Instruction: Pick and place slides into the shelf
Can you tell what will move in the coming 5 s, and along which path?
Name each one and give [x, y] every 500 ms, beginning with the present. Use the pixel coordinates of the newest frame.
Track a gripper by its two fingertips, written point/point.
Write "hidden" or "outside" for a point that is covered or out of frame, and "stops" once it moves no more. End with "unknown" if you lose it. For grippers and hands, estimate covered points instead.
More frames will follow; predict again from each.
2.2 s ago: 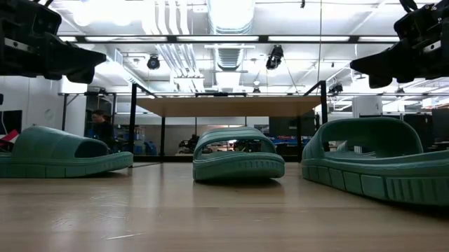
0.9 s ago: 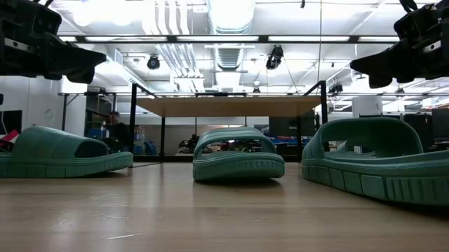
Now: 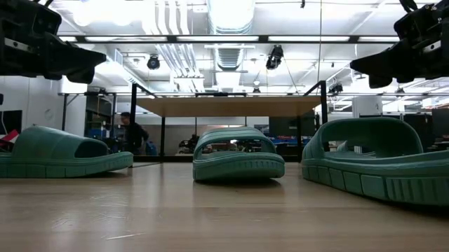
robot's left gripper: [104, 61]/[104, 61] [104, 61]/[104, 61] [104, 60]/[104, 60] [106, 47]/[106, 47] [118, 31]/[115, 29] [120, 16]/[115, 10] [121, 19]/[115, 13] stops
robot's right gripper: [351, 66]/[351, 66] [351, 66]/[350, 66] [350, 64]/[350, 64] [352, 34]/[352, 34] [344, 14]/[342, 16] [321, 3]/[316, 10] [303, 27]/[303, 29] [331, 36]/[330, 38] [368, 82]/[367, 82] [369, 102]/[368, 99] [368, 105]/[367, 100]

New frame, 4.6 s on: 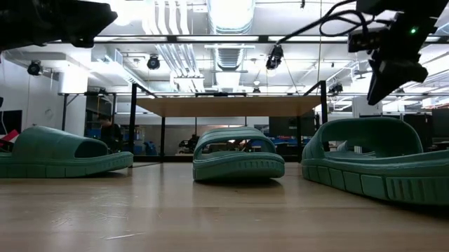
green slide sandal: [239, 155] [239, 155] [239, 155] [239, 155] [239, 155] [239, 155] [239, 155] [239, 155] [239, 154] [239, 152] [236, 140]
robot's left gripper: [121, 20]/[116, 14] [121, 21]/[116, 15] [122, 25]/[119, 20] [122, 25]/[120, 22] [122, 26]/[120, 23] [122, 27]/[120, 23] [122, 26]/[120, 22] stops
robot's right gripper: [369, 104]/[368, 100] [368, 106]/[367, 99] [370, 107]/[370, 109] [352, 38]/[343, 53] [322, 14]/[310, 24] [280, 69]/[271, 63] [267, 107]/[261, 98] [252, 138]/[248, 123] [244, 139]/[243, 124] [244, 138]/[244, 128] [246, 128]/[246, 128]

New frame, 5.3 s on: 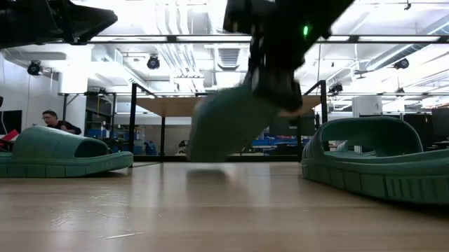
green slide sandal: [232, 121] [221, 78] [210, 34] [205, 16] [205, 15] [209, 17] [208, 18] [207, 15] [208, 15] [212, 19] [207, 22]
robot's left gripper: [120, 23]/[118, 20] [120, 23]/[118, 20] [120, 23]/[119, 20] [114, 10]/[106, 10] outside/[130, 5] [172, 26]/[166, 33] [168, 24]/[165, 31] [178, 29]/[175, 36] [179, 34]/[178, 37] [173, 39]/[173, 41] [164, 45]/[165, 47]
robot's right gripper: [241, 90]/[241, 90] [244, 26]/[244, 26] outside outside outside outside outside outside outside outside outside

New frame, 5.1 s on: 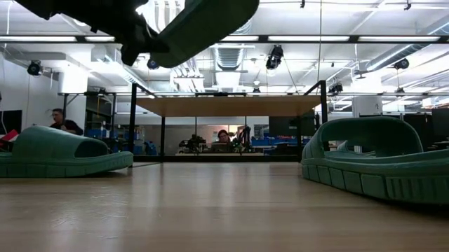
green slide sandal: [206, 22] [208, 26] [211, 29] [211, 29] [211, 29] [213, 27] [215, 18] [220, 7] [236, 2] [257, 2] [266, 2]
robot's left gripper: [164, 45]/[166, 47] [167, 50]/[168, 52] [169, 51]/[170, 53] [169, 52]/[170, 54] [169, 52]/[170, 54] [168, 46]/[172, 54] [156, 25]/[159, 32] [142, 14]/[144, 19] [138, 8]/[136, 11] outside outside
robot's right gripper: outside outside outside [246, 11]/outside [246, 9]/[246, 6] [246, 8]/[246, 7] [255, 7]/[255, 5] outside outside outside outside

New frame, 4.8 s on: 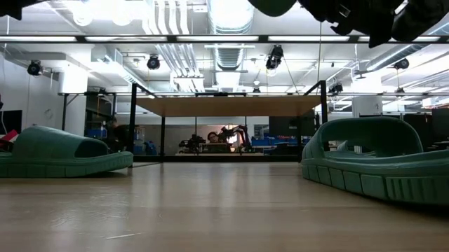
green slide sandal: [268, 1] [264, 2] [259, 2] [254, 3] [253, 3] [247, 3] [224, 7] [206, 24] [202, 42] [208, 47] [216, 48]
robot's left gripper: outside outside outside outside outside outside outside outside [196, 24]/[196, 27] [209, 38]/[209, 41] [224, 42]/[224, 46]
robot's right gripper: outside outside outside outside outside outside [270, 12]/[270, 10] [262, 9]/[261, 7] outside [261, 4]/[264, 3] [252, 22]/[256, 19]

